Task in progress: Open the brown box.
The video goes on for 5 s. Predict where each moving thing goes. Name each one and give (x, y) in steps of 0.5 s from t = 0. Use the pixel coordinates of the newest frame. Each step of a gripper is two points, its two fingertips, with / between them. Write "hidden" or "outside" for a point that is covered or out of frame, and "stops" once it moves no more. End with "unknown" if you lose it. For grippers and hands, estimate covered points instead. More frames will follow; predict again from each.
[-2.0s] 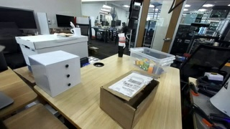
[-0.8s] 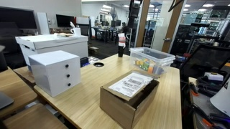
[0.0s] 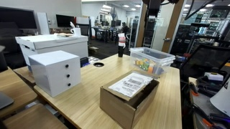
gripper: (147, 38)/(150, 32) (152, 46)/(153, 43) (154, 60)/(154, 61) (160, 68)/(159, 71) (164, 76)/(162, 79) (163, 81)/(161, 84) (159, 86)/(156, 87) (158, 91)/(157, 93) (153, 93)/(153, 93) (150, 93)/(150, 94) (146, 90)/(146, 90)

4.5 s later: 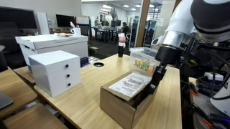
brown cardboard box: (129, 97) (127, 97) (126, 96) (124, 95) (123, 92) (121, 89) (121, 87) (123, 90) (124, 92) stops
gripper: (150, 93)/(150, 93) (147, 90)/(146, 90) (143, 87)/(143, 87) (136, 79)/(136, 79) (125, 66)/(125, 66) (111, 57)/(111, 57) (104, 65)/(104, 65) (107, 77)/(107, 77) (109, 79)/(109, 79) (109, 72)/(107, 72) (116, 53)/(112, 50)

